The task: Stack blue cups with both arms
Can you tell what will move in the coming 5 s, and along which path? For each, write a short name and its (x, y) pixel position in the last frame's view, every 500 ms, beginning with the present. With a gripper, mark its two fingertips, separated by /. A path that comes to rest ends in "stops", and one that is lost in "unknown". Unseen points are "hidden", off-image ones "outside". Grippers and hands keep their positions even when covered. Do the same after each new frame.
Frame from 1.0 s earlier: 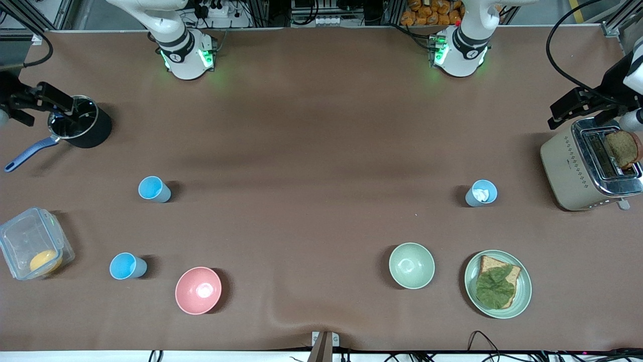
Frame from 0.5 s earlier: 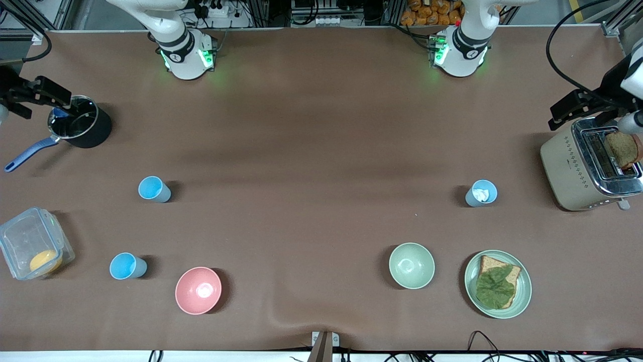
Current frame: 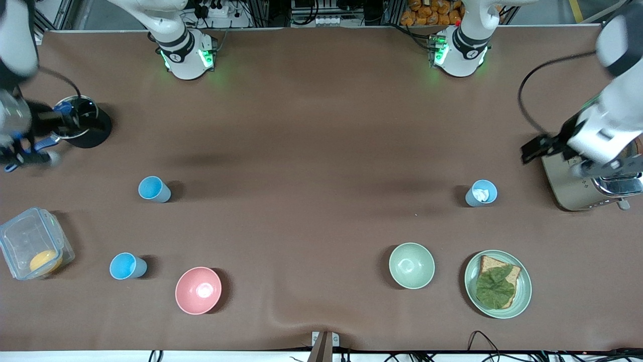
blue cup: (154, 189) (154, 189) (154, 189) (154, 189) (153, 191) (160, 189) (170, 185) (180, 182) (205, 176) (244, 171) (280, 164)
blue cup with white contents: (481, 193) (481, 193) (481, 193) (481, 193) (471, 193) (425, 188) (369, 181) (313, 174) (307, 173) stops
robot's left gripper: (525, 161)/(562, 157) (494, 184)/(524, 181) (480, 195)/(506, 192) (480, 194)/(497, 192) (483, 194)/(484, 194) (418, 192)/(419, 191) (343, 179)/(344, 179) (318, 173)/(319, 173) (308, 174)/(325, 170) (338, 184)/(368, 175) (422, 185)/(458, 179)
robot's right gripper: (70, 128)/(103, 127) (98, 178)/(125, 179) (112, 188)/(136, 189) (126, 189)/(149, 191) (135, 190)/(147, 191) (142, 189)/(143, 190) (145, 185)/(146, 186) (169, 180)/(170, 180) (190, 172)/(191, 173) (229, 166)/(231, 167) (282, 152)/(284, 153)

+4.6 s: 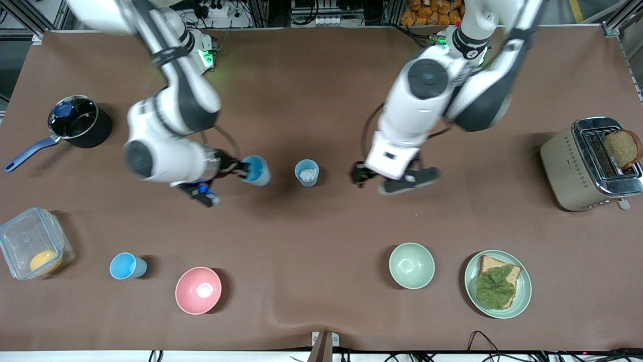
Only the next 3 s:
blue cup: (255, 170) (289, 162) (304, 163) stops
robot's left gripper: (358, 185)/(390, 176) (441, 184)/(478, 178) (492, 165)/(533, 157) (520, 160)/(562, 149) (522, 149)/(565, 139) (547, 137)/(590, 131) (564, 136)/(609, 131)
robot's right gripper: (246, 165)/(247, 166) (287, 152)/(288, 153) (297, 155)/(298, 156) (273, 158)/(290, 167) (198, 164)/(228, 169) (107, 162)/(141, 158) (63, 135)/(104, 130)

